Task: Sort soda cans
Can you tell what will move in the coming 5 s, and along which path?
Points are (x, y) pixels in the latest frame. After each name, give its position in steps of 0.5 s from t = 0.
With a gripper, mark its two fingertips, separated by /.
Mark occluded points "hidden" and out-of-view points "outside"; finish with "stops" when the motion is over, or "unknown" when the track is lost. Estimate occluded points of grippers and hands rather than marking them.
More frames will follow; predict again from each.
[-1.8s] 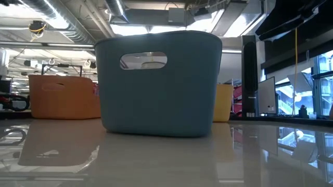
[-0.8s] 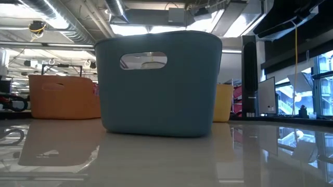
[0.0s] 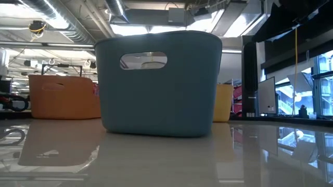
red soda can: hidden hidden hidden hidden (9, 81) (31, 89) (48, 89) (47, 92) (45, 90) (48, 79) (65, 51)
robot's left gripper: outside outside outside outside (11, 66)/(15, 57) (50, 63)/(55, 57) (52, 65)/(58, 60) (54, 68)/(62, 61) (47, 86)/(55, 81) (51, 67)/(56, 64) (79, 23)/(91, 23)
robot's right gripper: (256, 34)/(261, 35) (256, 34)/(261, 35) (256, 34)/(261, 35) (256, 34)/(261, 35) (256, 34)/(261, 35) (255, 34)/(261, 35) (255, 34)/(261, 35) (256, 34)/(261, 36) (256, 34)/(261, 36) (256, 34)/(261, 35) (249, 27)/(258, 28)

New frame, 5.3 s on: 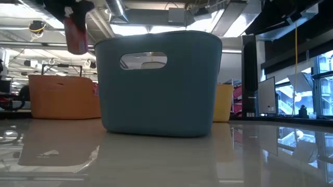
red soda can: (76, 34) (79, 58) (76, 78) hidden hidden hidden hidden hidden hidden hidden hidden
robot's left gripper: (71, 27)/(84, 31) (74, 50)/(87, 54) (72, 74)/(86, 80) (70, 84)/(84, 90) (78, 80)/(92, 83) (73, 87)/(88, 90) (73, 90)/(90, 92) (83, 70)/(99, 71) (111, 40)/(121, 31) (124, 39)/(130, 27) (129, 43)/(133, 30)
robot's right gripper: (249, 26)/(258, 27) (250, 27)/(258, 29) (252, 38)/(259, 39) (252, 39)/(260, 41) (252, 39)/(260, 40) (252, 39)/(259, 40) (252, 39)/(259, 41) (256, 43)/(261, 45) (259, 40)/(261, 48) (256, 30)/(261, 43) outside/(291, 15)

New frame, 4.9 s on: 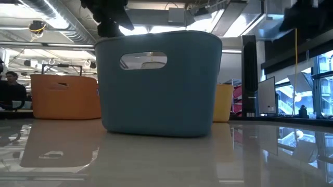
red soda can: hidden hidden hidden hidden hidden hidden hidden hidden hidden (175, 8) (168, 9)
robot's left gripper: (129, 44)/(133, 31) (129, 41)/(132, 27) (131, 38)/(134, 23) (134, 35)/(136, 20) (134, 35)/(136, 21) (133, 36)/(135, 21) (133, 36)/(135, 21) (134, 28)/(133, 11) (136, 16)/outside (147, 21)/(146, 10) (149, 30)/(148, 22)
robot's right gripper: outside/(287, 24) outside/(324, 15) outside outside outside outside outside outside outside outside outside

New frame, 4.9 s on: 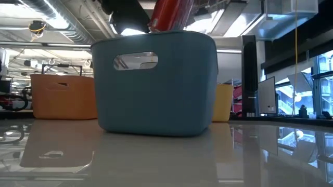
red soda can: (172, 9) (158, 9) (126, 29) (102, 51) (99, 55) hidden hidden hidden hidden hidden hidden
robot's left gripper: (149, 30)/(149, 23) (117, 17)/(115, 8) outside outside (98, 2)/outside (100, 3)/outside (101, 4)/outside (101, 9)/outside (92, 43)/(104, 38) (80, 69)/(96, 69) (79, 93)/(95, 93)
robot's right gripper: outside outside (128, 5)/(138, 15) (106, 29)/(115, 37) (110, 41)/(118, 45) (130, 71)/(135, 74) (129, 79)/(136, 82) (130, 67)/(136, 71) (168, 40)/(169, 48) (177, 41)/(176, 50) (178, 38)/(175, 48)

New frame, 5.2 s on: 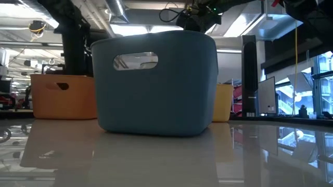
red soda can: hidden hidden hidden hidden hidden hidden (109, 34) (118, 18) (118, 18) (119, 19) (113, 28)
robot's left gripper: (72, 100)/(89, 100) (73, 110)/(90, 109) (73, 110)/(89, 109) (74, 112)/(89, 111) (81, 95)/(95, 91) (91, 74)/(101, 66) (112, 35)/(115, 23) (119, 19)/(119, 7) (120, 16)/(120, 4) (109, 27)/(110, 17) (92, 31)/(97, 24)
robot's right gripper: (178, 38)/(175, 48) (178, 38)/(175, 48) (179, 39)/(176, 49) (179, 39)/(176, 49) (179, 38)/(176, 49) (174, 36)/(171, 48) (154, 10)/(150, 26) outside/(125, 8) outside/(118, 5) outside/(119, 10) (113, 2)/(119, 11)

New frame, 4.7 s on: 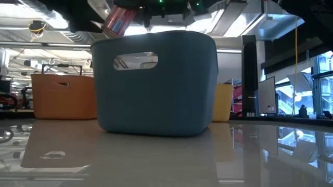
red soda can: (120, 20) (108, 33) hidden hidden hidden hidden (66, 95) stops
robot's left gripper: (102, 32)/(104, 23) (84, 24)/(92, 19) (87, 24)/(95, 20) (88, 26)/(96, 22) (87, 28)/(96, 24) (87, 29)/(95, 26) (85, 32)/(93, 28) (82, 36)/(90, 33) (80, 42)/(89, 39) (51, 44)/(61, 41) (40, 60)/(46, 62)
robot's right gripper: outside/(120, 7) (107, 8)/(114, 16) (89, 22)/(98, 28) (85, 64)/(94, 67) (84, 74)/(93, 77) (82, 73)/(93, 77) (84, 69)/(95, 73) (97, 26)/(106, 34) (138, 36)/(140, 43) (123, 44)/(125, 52) (122, 49)/(124, 57)

